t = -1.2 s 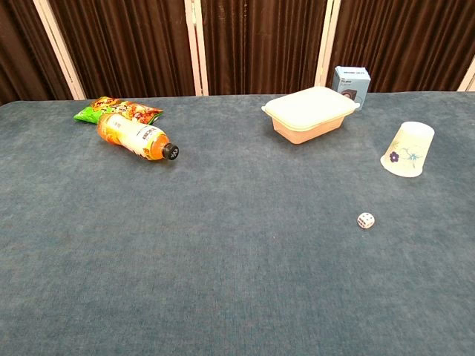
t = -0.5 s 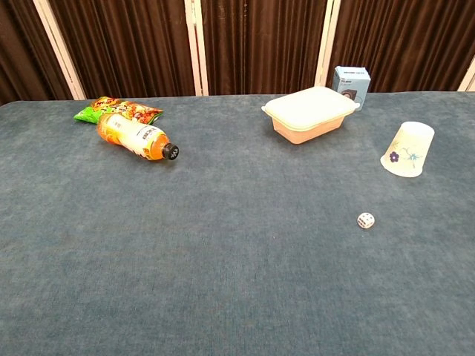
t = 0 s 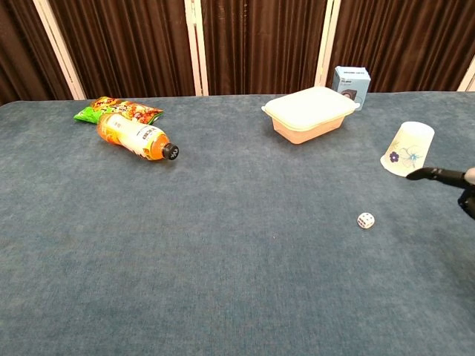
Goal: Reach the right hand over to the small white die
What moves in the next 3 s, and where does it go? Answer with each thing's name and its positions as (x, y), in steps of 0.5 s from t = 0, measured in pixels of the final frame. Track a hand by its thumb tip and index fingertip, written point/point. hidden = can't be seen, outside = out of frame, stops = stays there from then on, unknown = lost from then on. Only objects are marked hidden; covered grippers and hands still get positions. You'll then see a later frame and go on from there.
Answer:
right hand: (461, 199)/(407, 177) (431, 216)/(379, 197) (413, 229)/(362, 212) (413, 234)/(364, 217) (418, 242)/(367, 225) (440, 211)/(390, 196) (468, 154)/(420, 138)

